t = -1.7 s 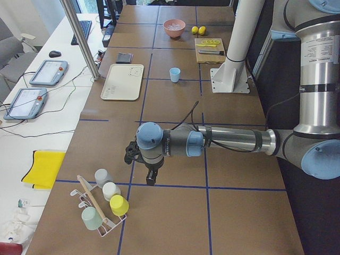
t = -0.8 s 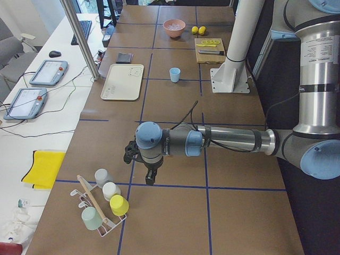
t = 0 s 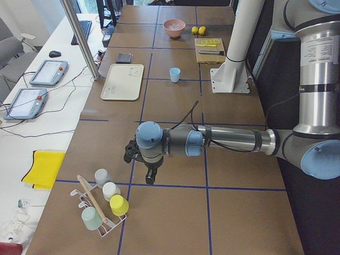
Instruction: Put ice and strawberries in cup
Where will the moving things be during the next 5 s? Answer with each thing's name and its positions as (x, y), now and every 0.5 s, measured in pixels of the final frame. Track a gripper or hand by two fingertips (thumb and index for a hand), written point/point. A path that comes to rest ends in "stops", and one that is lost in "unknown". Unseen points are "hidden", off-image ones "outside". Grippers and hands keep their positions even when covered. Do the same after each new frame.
clear ice cube: (173, 28) (173, 28) (173, 28) (173, 28) (173, 28) (173, 28) (172, 27) (169, 24) (166, 21) (165, 23) (167, 33)
robot's right gripper: (171, 3)/outside (171, 12)/(166, 8) (171, 21)/(166, 16) (173, 25)/(168, 20) (174, 28)/(169, 23) (175, 29)/(170, 25) (175, 29)/(171, 26) (174, 27)/(172, 26) (169, 20)/(168, 18) (162, 22)/(162, 21) (162, 31)/(162, 30)

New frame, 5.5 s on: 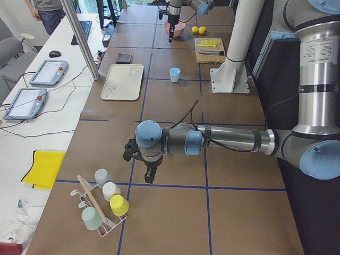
clear ice cube: (170, 43) (173, 52) (177, 61) hidden hidden hidden hidden hidden hidden hidden hidden
human hand on the left: (40, 18)/(40, 21) (46, 14)/(46, 17) (53, 11)/(52, 14) (50, 10)/(50, 13) (39, 12)/(39, 15) (28, 14)/(28, 18) (29, 19)/(29, 22) (27, 21)/(27, 23) stops
robot's right gripper: (169, 42)/(169, 40) (174, 51)/(174, 50) (177, 61)/(177, 59) (178, 67)/(178, 65) (177, 70)/(177, 68) (177, 71)/(176, 66) (172, 62)/(171, 55) (166, 43)/(165, 37) (163, 28)/(163, 23) (169, 21)/(169, 16) (171, 21)/(172, 17)

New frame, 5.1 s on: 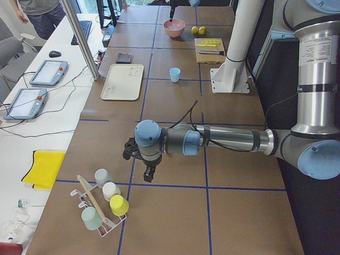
clear ice cube: (173, 27) (173, 27) (173, 27) (173, 27) (173, 27) (172, 25) (168, 27) (162, 30) (164, 40) (169, 51) (173, 62)
human hand on the left: (27, 20)/(26, 23) (26, 19)/(25, 22) (25, 19)/(24, 21) (25, 18)/(24, 20) (26, 16)/(25, 18) (28, 17)/(28, 20) (38, 13)/(37, 16) (51, 7)/(49, 9) outside outside outside
robot's right gripper: (171, 22)/(172, 17) (171, 24)/(173, 20) (172, 26)/(174, 22) (174, 26)/(175, 22) (173, 26)/(174, 24) (173, 25)/(173, 24) (169, 23)/(170, 22) (161, 28)/(161, 27) (161, 39)/(161, 38) (167, 50)/(167, 49) (173, 66)/(173, 64)

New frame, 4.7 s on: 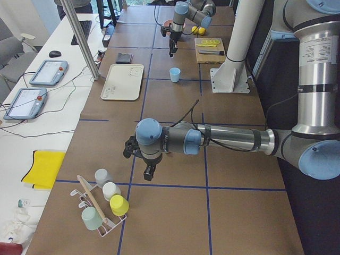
clear ice cube: (171, 56) (174, 67) hidden hidden hidden hidden hidden hidden hidden hidden hidden
robot's right gripper: (170, 56)/(170, 55) (175, 69)/(174, 67) (176, 71)/(175, 67) (172, 62)/(170, 55) (168, 41)/(166, 35) (171, 27)/(168, 22) (176, 21)/(171, 17) (177, 22)/(173, 18) (178, 25)/(174, 21) (179, 27)/(176, 23) (179, 27)/(177, 24)

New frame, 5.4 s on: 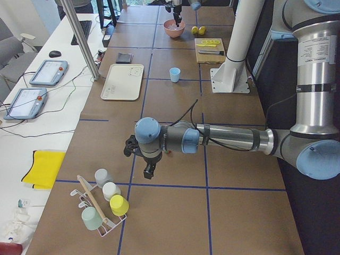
clear ice cube: (177, 27) (171, 27) (165, 27) (166, 38) (173, 57) (175, 63) (176, 68) hidden hidden hidden hidden
human hand on the left: outside outside (49, 12)/(46, 15) (51, 11)/(49, 14) (55, 9)/(54, 12) (54, 8)/(53, 10) (53, 6)/(52, 9) (54, 7)/(53, 9) (57, 8)/(56, 11) (59, 10)/(57, 13) (61, 11)/(59, 14)
human hand on the right: outside outside (84, 7)/(87, 10) (84, 9)/(87, 11) (83, 11)/(86, 13) (85, 11)/(87, 14) (86, 11)/(89, 14) (90, 11)/(92, 13) (93, 7)/(95, 9) outside outside
robot's left gripper: (152, 175)/(158, 157) (151, 174)/(158, 157) (151, 174)/(158, 157) (150, 173)/(157, 156) (150, 174)/(157, 156) (150, 174)/(157, 157) (150, 174)/(157, 157) (150, 174)/(157, 156) (148, 168)/(156, 152) (144, 163)/(154, 147) (141, 160)/(151, 145)
robot's right gripper: (179, 27)/(177, 26) (176, 24)/(175, 23) (165, 23)/(165, 22) (163, 36)/(163, 35) (172, 56)/(173, 55) (175, 66)/(176, 65) (175, 68)/(176, 64) (169, 62)/(170, 56) (157, 45)/(156, 40) (153, 23)/(151, 18) (161, 7)/(158, 2)

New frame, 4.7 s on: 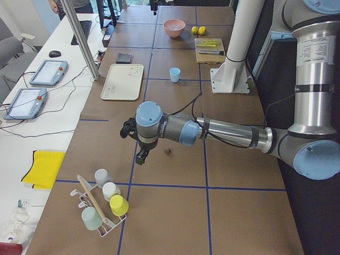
robot's left gripper: (143, 161)/(152, 145) (141, 160)/(151, 144) (140, 161)/(150, 145) (142, 161)/(149, 144) (143, 158)/(150, 142) (151, 159)/(156, 143) (160, 155)/(164, 141) (166, 157)/(168, 143) (169, 156)/(171, 144) (169, 158)/(171, 146) (170, 155)/(171, 149)
robot's right gripper: (155, 15)/(152, 11) (167, 2)/outside outside stops

